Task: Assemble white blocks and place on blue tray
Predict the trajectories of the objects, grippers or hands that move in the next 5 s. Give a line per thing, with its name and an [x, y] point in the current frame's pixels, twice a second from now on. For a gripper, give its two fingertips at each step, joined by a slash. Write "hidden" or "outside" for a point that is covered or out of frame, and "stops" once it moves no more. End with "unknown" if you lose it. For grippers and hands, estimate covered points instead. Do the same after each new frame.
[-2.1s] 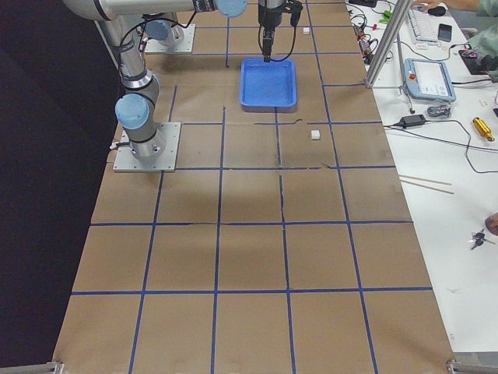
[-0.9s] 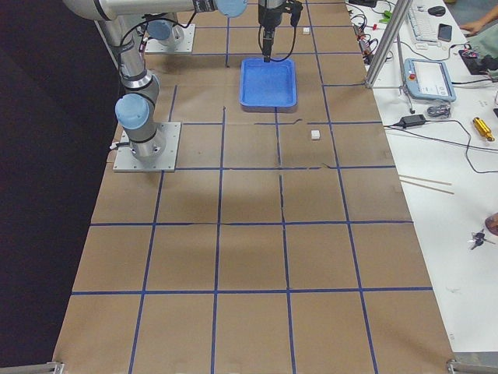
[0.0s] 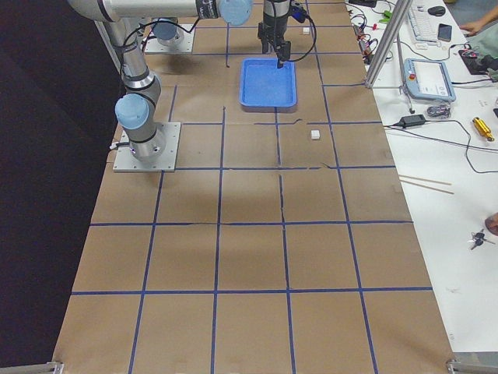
white block: [306, 30] [306, 30] [306, 30] [306, 30] [306, 29] [305, 28] [302, 32] [294, 43] [284, 55] [270, 71] [264, 79]
robot's left gripper: [289, 5]/[278, 10] [302, 17]/[287, 20] [309, 23]/[293, 25] [312, 28]/[297, 30] [310, 32]/[298, 33] [308, 32]/[302, 33] [306, 31]/[300, 32] [300, 41]/[294, 41] [285, 60]/[279, 60] [272, 74]/[265, 75] [265, 82]/[259, 82]
robot's right gripper: [266, 55]/[280, 69] [274, 78]/[298, 84] [291, 92]/[316, 90] [306, 105]/[328, 102] [310, 118]/[332, 117] [309, 130]/[330, 129] [306, 138]/[326, 137] [304, 137]/[324, 136] [304, 137]/[323, 136] [306, 136]/[320, 136] [308, 136]/[319, 136]

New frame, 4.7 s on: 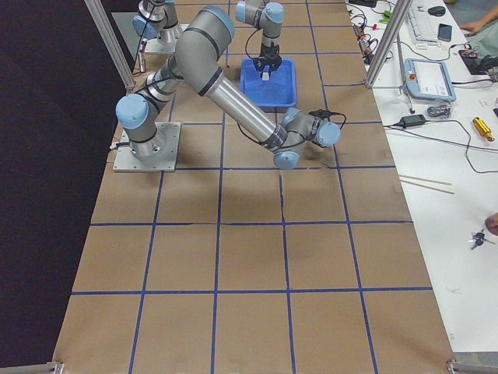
robot's left gripper: [268, 78]/[261, 78] [264, 83]/[258, 83] [268, 81]/[255, 81] [269, 59]/[252, 59] [260, 28]/[242, 28] outside/[244, 3] outside outside outside stops
robot's right gripper: [307, 136]/[320, 136] [310, 136]/[317, 136] [313, 134]/[321, 134] [316, 124]/[324, 124] [303, 102]/[311, 102] [284, 90]/[291, 89] [274, 85]/[281, 85] [263, 88]/[270, 88] [260, 88]/[267, 88] stops

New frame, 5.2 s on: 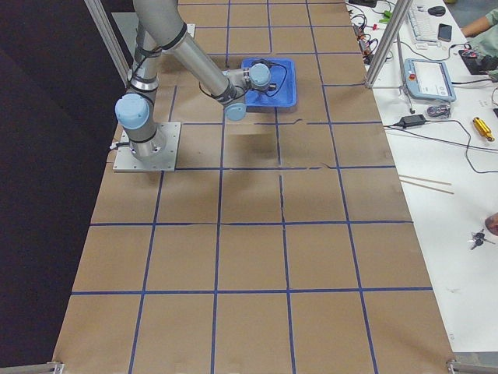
robot's right gripper: [258, 90]/[265, 90] [258, 91]/[265, 91] [258, 89]/[265, 89] [257, 88]/[264, 89] [256, 88]/[265, 89] [252, 87]/[270, 88] [254, 86]/[272, 87] [259, 83]/[277, 84] [267, 78]/[284, 83] [276, 69]/[292, 80] [278, 63]/[284, 78]

